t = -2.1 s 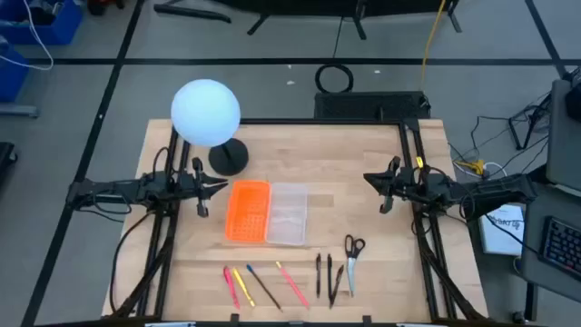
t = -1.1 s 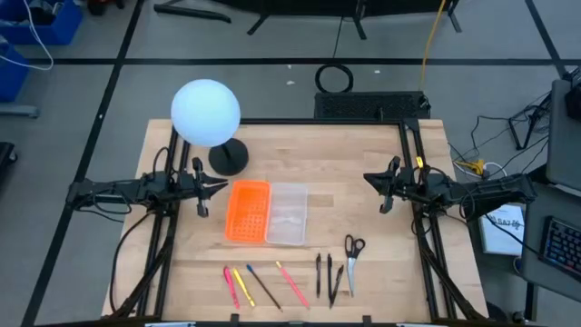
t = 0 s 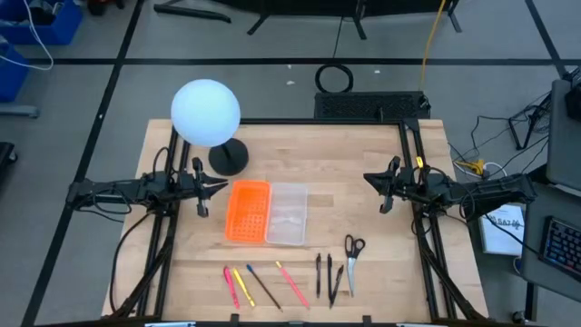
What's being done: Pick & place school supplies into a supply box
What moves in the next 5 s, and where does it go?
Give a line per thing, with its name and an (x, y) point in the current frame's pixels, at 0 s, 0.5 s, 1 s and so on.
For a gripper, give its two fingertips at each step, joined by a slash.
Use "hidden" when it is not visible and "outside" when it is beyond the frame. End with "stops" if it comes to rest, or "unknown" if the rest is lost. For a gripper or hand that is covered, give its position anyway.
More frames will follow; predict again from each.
robot's left gripper: (228, 180)/(228, 183) (228, 180)/(228, 183) (228, 180)/(228, 183) (228, 180)/(228, 183) (228, 180)/(228, 183) (228, 179)/(228, 182) (228, 180)/(228, 183) (233, 197)/(234, 197) (237, 251)/(237, 251) (246, 289)/(246, 289) (242, 283)/(243, 283)
robot's right gripper: (362, 176)/(362, 176) (362, 176)/(362, 176) (362, 176)/(362, 176) (362, 176)/(362, 176) (362, 176)/(362, 176) (362, 176)/(362, 176) (363, 175)/(363, 175) (364, 174)/(364, 174) (361, 179)/(361, 179) (359, 187)/(359, 187) (360, 189)/(360, 189)

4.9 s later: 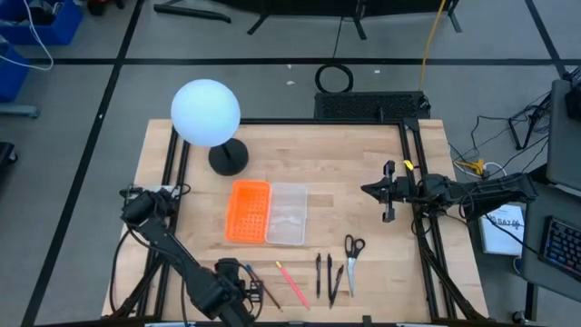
robot's left gripper: (239, 287)/(239, 287) (240, 298)/(240, 298) (233, 292)/(239, 292) (224, 296)/(237, 296) (228, 292)/(235, 292) (229, 290)/(231, 290) (225, 283)/(227, 283) (241, 280)/(243, 280) (274, 230)/(276, 231) (274, 205)/(276, 206) (271, 223)/(273, 223)

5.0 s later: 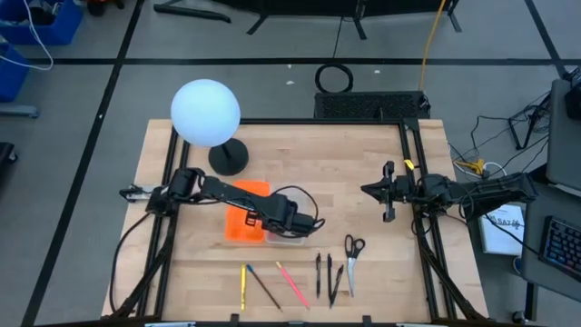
robot's left gripper: (271, 223)/(273, 223) (278, 225)/(282, 226) (284, 224)/(287, 225) (292, 204)/(295, 206) (251, 200)/(251, 200) (254, 203)/(254, 203) (236, 209)/(235, 209) (226, 222)/(226, 222) (229, 222)/(228, 225) (231, 217)/(230, 219) (232, 211)/(232, 213)
robot's right gripper: (360, 189)/(360, 189) (360, 189)/(360, 189) (360, 189)/(360, 189) (359, 192)/(359, 192) (359, 200)/(359, 200) (360, 198)/(360, 198) (358, 190)/(358, 190) (353, 190)/(353, 190) (321, 219)/(321, 219) (275, 281)/(275, 281) (280, 285)/(281, 283)

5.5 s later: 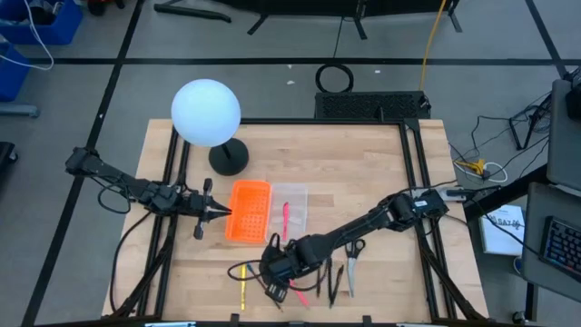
pink pencil: (292, 284) (292, 284) (295, 277) (299, 271) (298, 271) (296, 270) (292, 257) (276, 217) (281, 205) (283, 208) (285, 208)
robot's right gripper: (275, 280)/(279, 272) (274, 272)/(279, 265) (280, 269)/(285, 262) (290, 267)/(292, 260) (289, 266)/(289, 263) (280, 268)/(280, 267) (271, 256)/(271, 255) (260, 191)/(261, 191) (274, 183)/(274, 183) (275, 186)/(276, 186) (278, 186)/(279, 186)

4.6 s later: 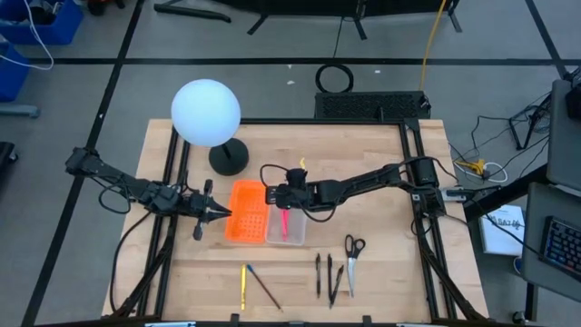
pink pencil: (283, 208) (286, 209) (290, 211) (295, 213) (294, 214) (293, 215) (302, 218) stops
robot's right gripper: (276, 186)/(277, 186) (278, 186)/(279, 186) (283, 189)/(284, 189) (287, 196)/(288, 196) (284, 198)/(288, 198) (283, 199)/(288, 197) (276, 188)/(283, 186) (269, 205)/(271, 204) (244, 256)/(244, 256) (261, 245)/(261, 245) (306, 202)/(306, 202)

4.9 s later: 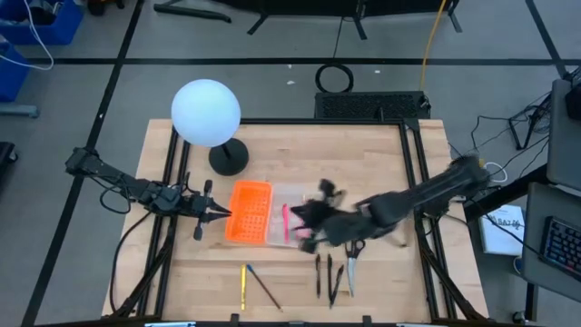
brown pencil with blue eraser: (264, 287) (264, 287) (264, 287) (264, 287) (264, 287) (264, 287) (264, 287) (264, 288) (267, 281) (272, 257) (287, 227)
robot's left gripper: (232, 213)/(231, 215) (232, 204)/(232, 206) (232, 221)/(232, 223) (242, 247)/(241, 250) (257, 276)/(255, 278) (259, 266)/(254, 272) (258, 266)/(249, 275) (253, 268)/(248, 272) (259, 263)/(258, 263) (270, 225)/(269, 225) (287, 204)/(287, 204)
robot's right gripper: (292, 207)/(292, 207) (340, 185)/(340, 185) (348, 191)/(348, 191) (354, 191)/(354, 191) (359, 186)/(359, 186) (359, 185)/(359, 185) (359, 186)/(359, 186) (359, 186)/(359, 186) (359, 186)/(359, 186) (357, 188)/(357, 188) (356, 190)/(356, 190)

